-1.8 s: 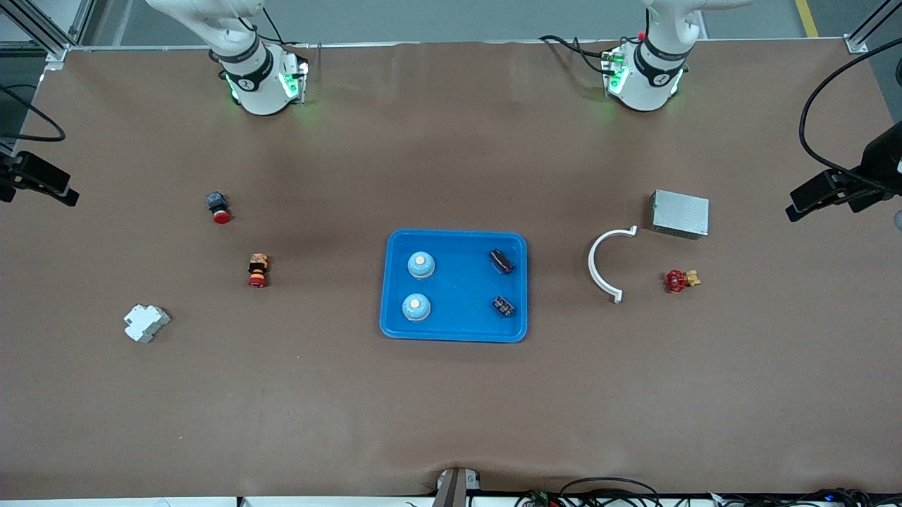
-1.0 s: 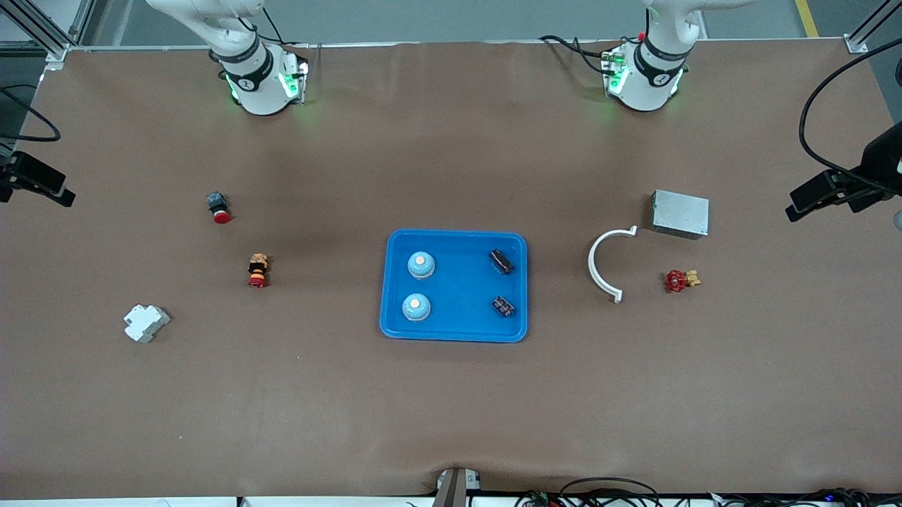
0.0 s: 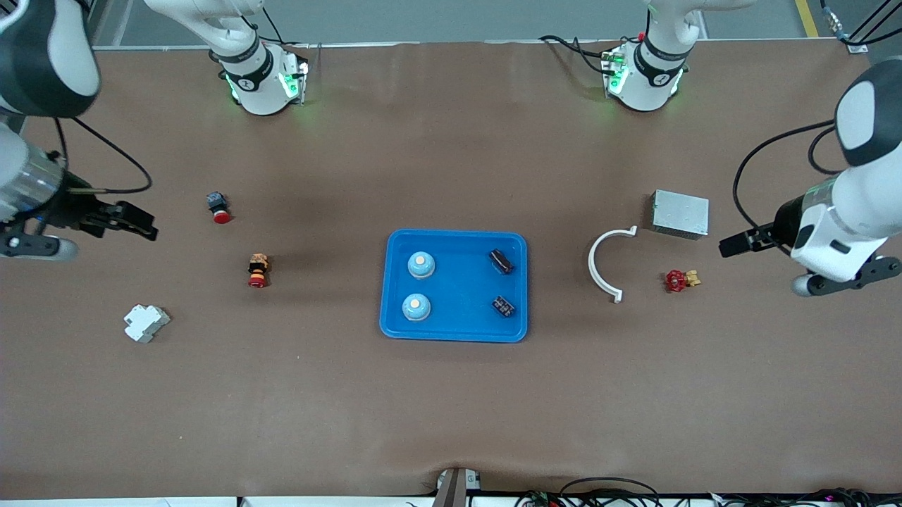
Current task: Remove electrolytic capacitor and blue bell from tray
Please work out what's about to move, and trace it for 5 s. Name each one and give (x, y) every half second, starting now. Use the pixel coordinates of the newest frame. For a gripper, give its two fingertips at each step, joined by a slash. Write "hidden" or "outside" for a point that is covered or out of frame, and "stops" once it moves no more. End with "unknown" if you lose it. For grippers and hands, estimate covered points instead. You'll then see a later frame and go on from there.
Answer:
blue bell: (420, 263) (420, 263) (420, 263) (420, 263) (420, 263) (420, 263) (420, 263) (419, 263) (379, 273) (274, 292) (204, 293)
robot's left gripper: (724, 251)/(773, 237) (674, 269)/(718, 252) (596, 273)/(636, 253) (548, 297)/(578, 267) (510, 320)/(531, 288) (498, 330)/(517, 299) (493, 326)/(512, 296) (490, 322)/(509, 293) (492, 322)/(510, 293) (497, 314)/(504, 303) (495, 321)/(501, 309)
robot's right gripper: (102, 232)/(151, 234) (190, 232)/(234, 241) (301, 232)/(341, 245) (384, 238)/(418, 252) (405, 251)/(437, 266) (406, 252)/(438, 266) (406, 252)/(437, 266) (418, 256)/(439, 265) (383, 257)/(408, 266) (249, 287)/(278, 286) (184, 289)/(211, 283)

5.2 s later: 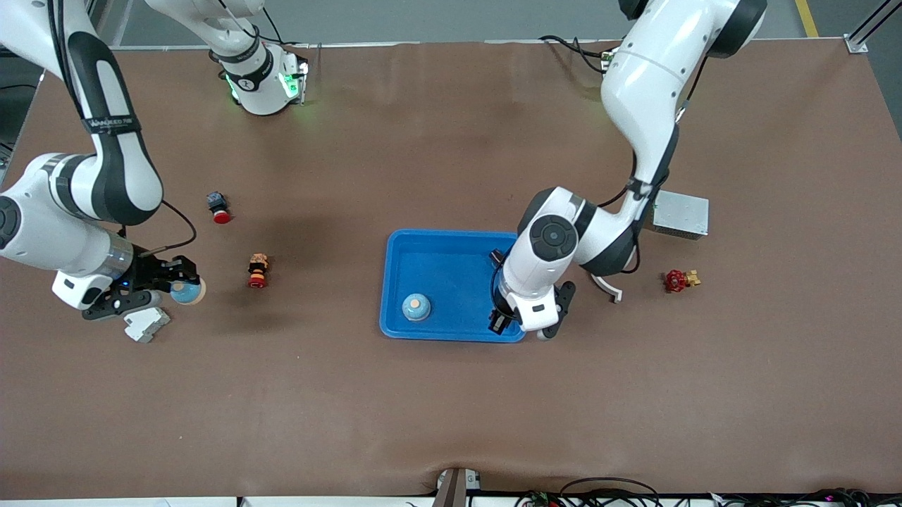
blue bell: (187, 290) (197, 283) (200, 279) (204, 277) (209, 277) hidden hidden (209, 277) stops
robot's left gripper: (496, 324)/(502, 312) (550, 297)/(561, 285) (632, 261)/(646, 254) (651, 272)/(665, 267) (642, 283)/(655, 278) (639, 286)/(652, 282) (637, 289)/(649, 284) (627, 294)/(659, 283) (608, 300)/(642, 281) (556, 292)/(585, 267) (519, 290)/(544, 260)
robot's right gripper: (172, 287)/(197, 280) (182, 280)/(206, 273) (183, 275)/(207, 269) (190, 273)/(213, 268) (192, 275)/(217, 269) (186, 283)/(222, 273) (232, 296)/(272, 290) (320, 297)/(359, 298) (377, 301)/(415, 308) (396, 303)/(433, 312) (401, 303)/(437, 312)

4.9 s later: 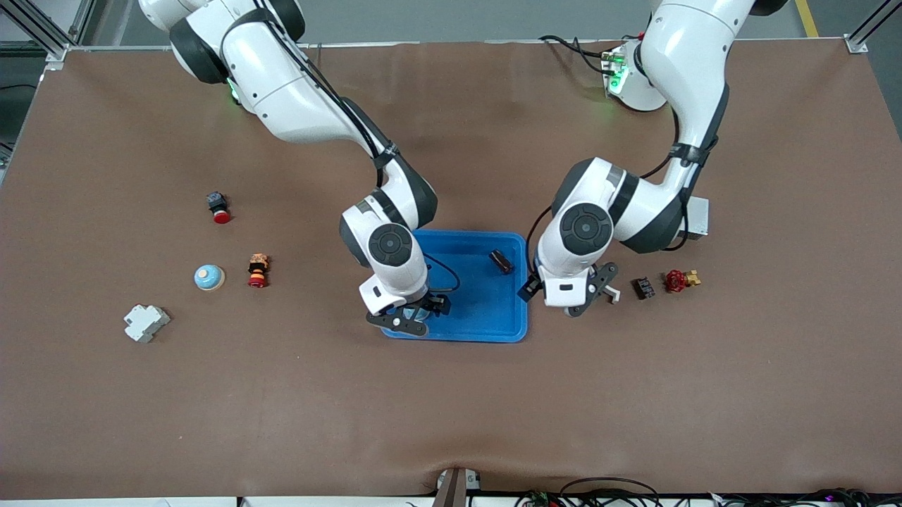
blue bell: (416, 307) (416, 307) (411, 306) (403, 305) (330, 322) (257, 339) (190, 355) stops
robot's left gripper: (531, 289)/(558, 260) (494, 294)/(516, 263) (485, 297)/(506, 267) (486, 294)/(507, 265) (489, 280)/(510, 251) (490, 277)/(511, 249) (488, 276)/(509, 248) (490, 271)/(503, 254) (493, 269)/(500, 259) (498, 277)/(506, 267) (536, 272)/(546, 262)
robot's right gripper: (401, 303)/(437, 312) (407, 303)/(436, 310) (413, 302)/(436, 308) (390, 296)/(416, 301) (278, 345)/(307, 343) (208, 356)/(235, 349) (173, 357)/(198, 347) (164, 352)/(188, 342) (168, 352)/(192, 343) (176, 353)/(200, 344) (177, 354)/(201, 345)

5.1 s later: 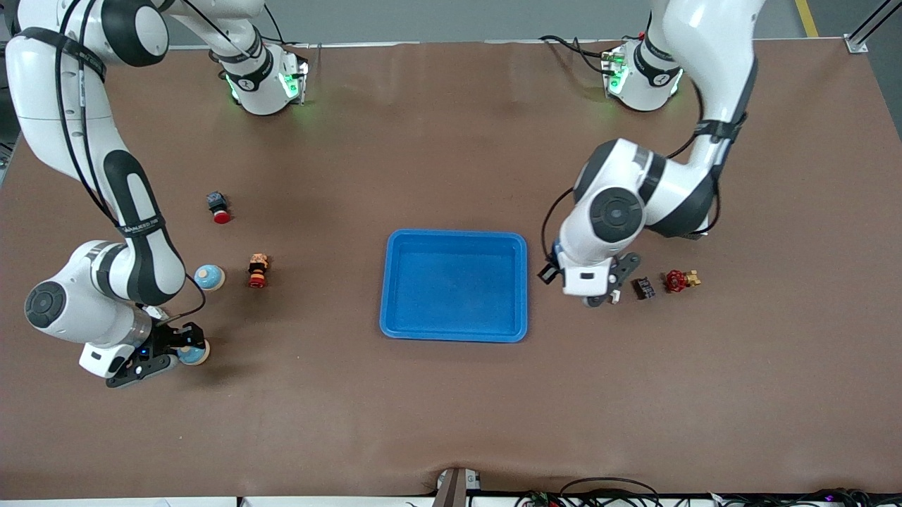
dark brown capacitor: hidden (635, 258) (694, 260) (727, 272) (728, 286) stops
robot's left gripper: (553, 268)/(563, 258) (624, 258)/(636, 249) (689, 259)/(702, 253) (725, 268)/(738, 263) (725, 285)/(738, 281) (725, 287)/(738, 284) (720, 285)/(733, 282) (716, 286)/(729, 283) (715, 285)/(728, 282) (716, 286)/(731, 282) (710, 289)/(747, 279)
robot's right gripper: (177, 355)/(201, 345) (175, 355)/(199, 346) (176, 355)/(200, 346) (167, 359)/(203, 345) (164, 363)/(202, 350) (139, 361)/(181, 359) (100, 355)/(144, 356) (93, 364)/(137, 366) (86, 360)/(130, 362) (60, 314)/(110, 314) (20, 252)/(79, 250)

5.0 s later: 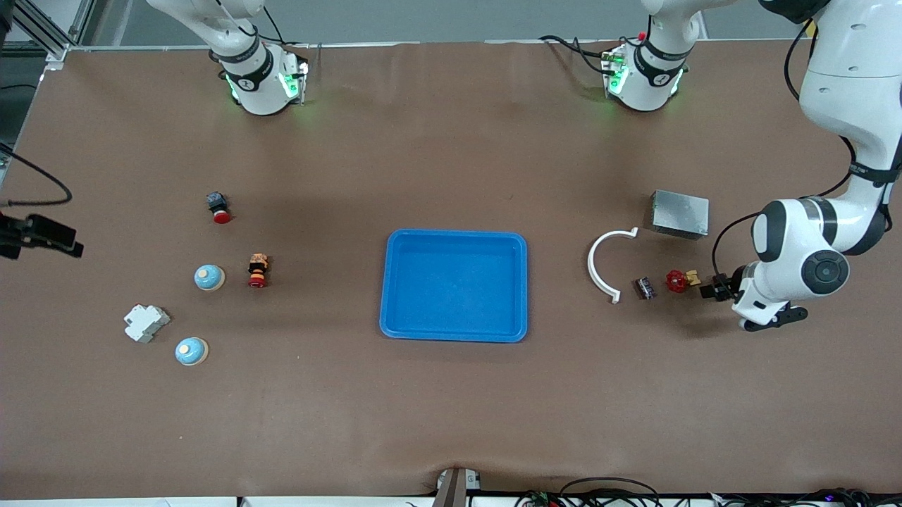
robot's left gripper: (710, 289)/(746, 279) (744, 263)/(785, 252) (771, 227)/(814, 217) (793, 177)/(841, 167) (791, 159)/(845, 151) (797, 168)/(852, 160) (787, 169)/(843, 164) (757, 167)/(813, 165) (765, 167)/(821, 165) (756, 169)/(812, 168) (757, 170)/(812, 169)
robot's right gripper: (20, 253)/(79, 251) (10, 199)/(73, 199) (20, 189)/(82, 188) (15, 178)/(78, 178) (18, 179)/(80, 179) (20, 186)/(81, 186) (22, 190)/(83, 189) (20, 191)/(81, 191) (23, 196)/(84, 196) (24, 198)/(84, 198) (19, 206)/(80, 205)

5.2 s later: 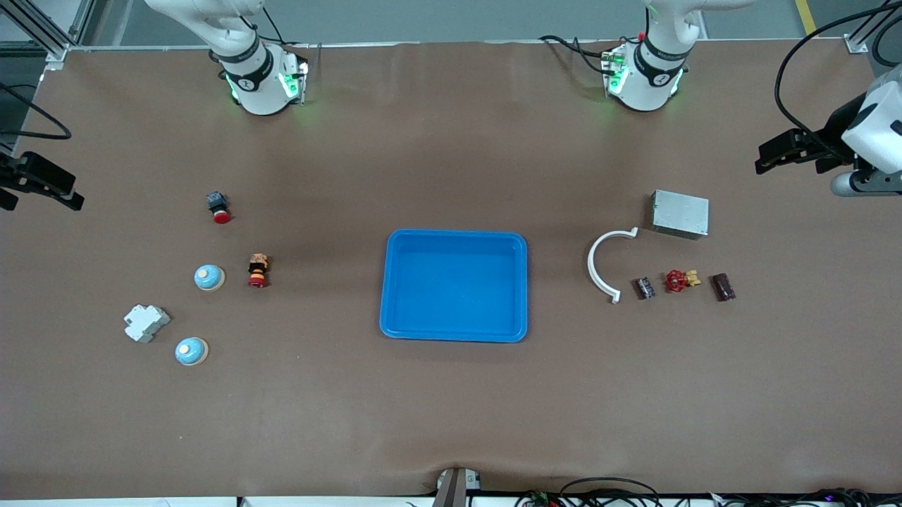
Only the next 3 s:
robot's left gripper: (757, 170)/(813, 169) (758, 170)/(814, 169) (762, 169)/(820, 168) (768, 172)/(826, 172) (769, 178)/(828, 177) (770, 192)/(829, 191) (767, 193)/(826, 193)
robot's right gripper: (18, 205)/(79, 205) (14, 204)/(75, 205) (26, 205)/(85, 205) outside/(57, 204) outside/(48, 202) (12, 206)/(72, 204) (18, 202)/(76, 200)

